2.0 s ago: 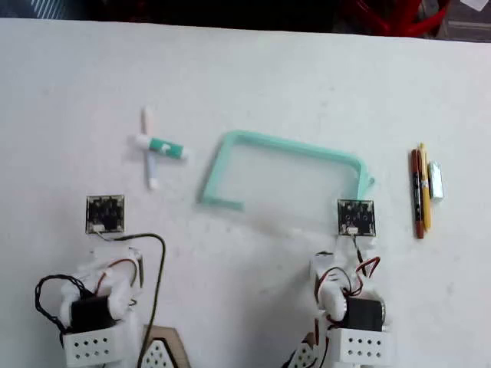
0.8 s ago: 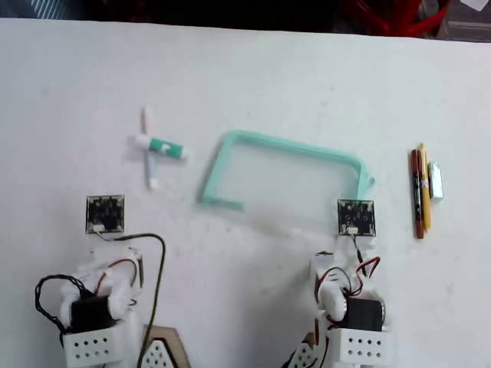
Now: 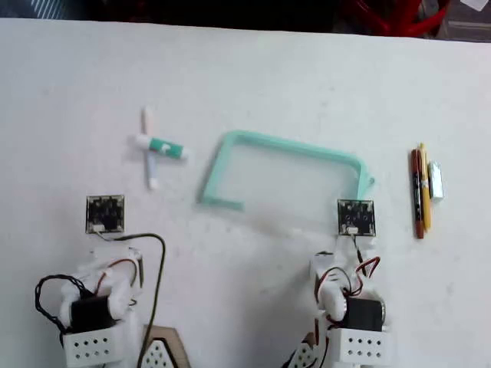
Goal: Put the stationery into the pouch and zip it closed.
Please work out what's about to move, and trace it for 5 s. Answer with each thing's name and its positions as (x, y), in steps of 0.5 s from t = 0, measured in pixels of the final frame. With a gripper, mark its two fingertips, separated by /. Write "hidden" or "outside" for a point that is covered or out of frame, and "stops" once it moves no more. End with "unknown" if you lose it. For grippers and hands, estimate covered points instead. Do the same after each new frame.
left gripper: (114, 217)/(118, 217) (114, 217)/(118, 217) (114, 217)/(118, 217) (114, 217)/(118, 217) (110, 209)/(115, 209) (105, 195)/(109, 195) (128, 186)/(132, 186) (193, 185)/(198, 186) (210, 191)/(214, 192) stops

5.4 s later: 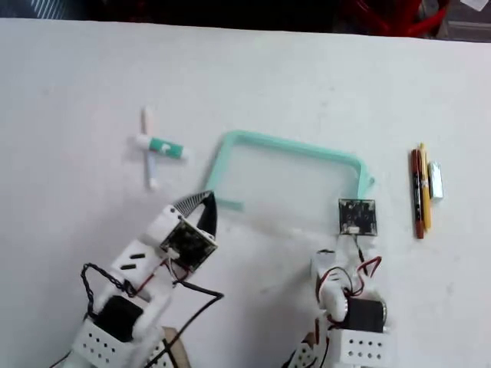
translucent pouch with mint zipper: (285, 188) (285, 188) (285, 188) (285, 188) (285, 188) (285, 188) (285, 188) (269, 183) (256, 180) (254, 181) (252, 182)
left gripper: (210, 191)/(214, 192) (212, 193)/(216, 194) (213, 195)/(217, 197) (214, 199)/(223, 205) stops
right gripper: (351, 219)/(355, 219) (365, 202)/(371, 202) (374, 199)/(379, 198) (387, 202)/(394, 200) (395, 207)/(408, 204) (380, 208)/(399, 202) (358, 207)/(379, 200) (322, 210)/(342, 201) (307, 215)/(324, 203) (310, 220)/(324, 205) (312, 225)/(324, 206)

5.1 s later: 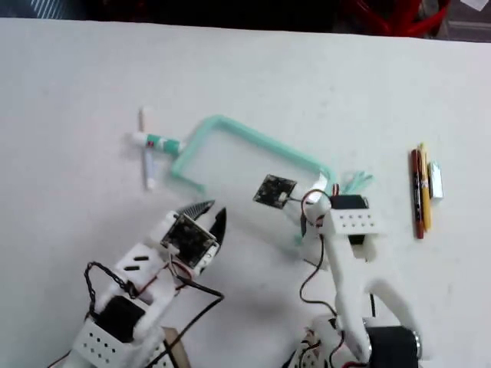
translucent pouch with mint zipper: (252, 182) (251, 182) (250, 182) (254, 181) (255, 169) (256, 159) (245, 154) (244, 171) (247, 176) (237, 202) (229, 220)
green and white glue stick: (159, 143) (158, 142) (157, 139) (161, 131) (167, 112) (174, 92) stops
left gripper: (215, 201)/(226, 206) (215, 201)/(226, 206) (215, 201)/(226, 207) (218, 201)/(234, 211) (223, 202)/(255, 225) (233, 202)/(264, 236) (212, 168)/(256, 205) (211, 171)/(253, 208) (220, 176)/(256, 211) (221, 175)/(255, 207) (190, 182)/(226, 211)
right gripper: (313, 226)/(324, 206) (311, 222)/(321, 203) (308, 221)/(317, 205) (321, 211)/(326, 205) (324, 194)/(328, 189) (324, 165)/(329, 161) (301, 166)/(306, 161) (289, 188)/(294, 182) (273, 213)/(280, 197) (288, 216)/(303, 190) (291, 218)/(308, 190)

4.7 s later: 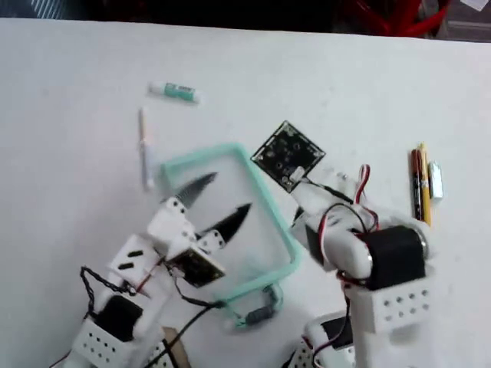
translucent pouch with mint zipper: (229, 220) (229, 220) (229, 220) (229, 220) (229, 220) (229, 220) (227, 216) (226, 210) (235, 196) (242, 185) (239, 184)
left gripper: (217, 173)/(252, 203) (172, 188)/(208, 216) (114, 198)/(154, 221) (35, 201)/(83, 213) (11, 212)/(60, 218) (11, 212)/(60, 218) (18, 208)/(66, 215) (44, 198)/(91, 212) (104, 189)/(151, 216) (160, 183)/(205, 223) (197, 184)/(236, 238)
right gripper: (302, 212)/(320, 184) (284, 221)/(299, 194) (269, 245)/(276, 219) (257, 294)/(247, 268) (250, 310)/(235, 287) (252, 305)/(239, 283) (247, 296)/(243, 287) (252, 270)/(250, 264) (269, 235)/(270, 229) (279, 206)/(283, 199) (265, 197)/(268, 190)

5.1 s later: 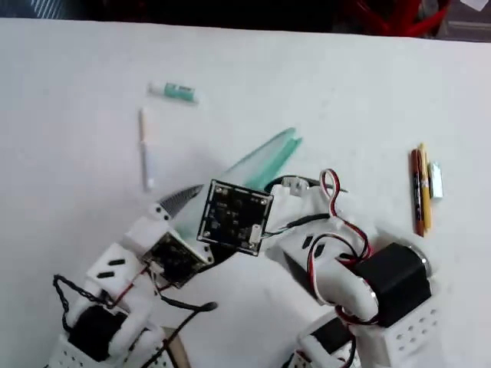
translucent pouch with mint zipper: (239, 184) (236, 177) (235, 166) (233, 168) stops
left gripper: (204, 185)/(242, 241) (217, 180)/(230, 195) (207, 168)/(224, 176) (206, 166)/(223, 173) (206, 164)/(222, 170) (206, 164)/(222, 170) (206, 164)/(222, 169) (206, 165)/(221, 170) stops
right gripper: (262, 195)/(265, 189) (259, 192)/(262, 186) (253, 163)/(257, 156) (254, 156)/(258, 149) (254, 149)/(259, 143) (263, 120)/(268, 114) (275, 95)/(280, 90) (330, 87)/(346, 81) (349, 86)/(368, 77) (314, 94)/(326, 79) (279, 102)/(284, 81)

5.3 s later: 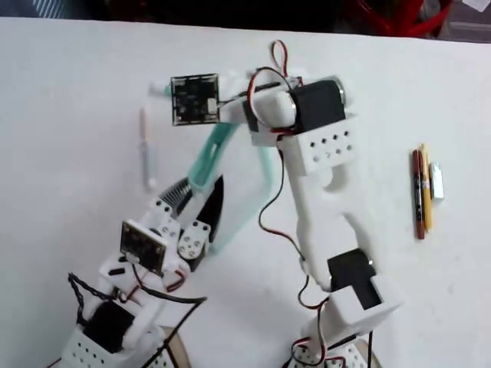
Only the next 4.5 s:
right gripper: (259, 107)/(259, 82) (265, 113)/(266, 99) (275, 115)/(277, 109) (296, 98)/(298, 91) (316, 81)/(320, 74) (331, 87)/(337, 77) (318, 129)/(358, 64) (432, 127)/(462, 113) (424, 159)/(447, 152) (428, 166)/(447, 160)

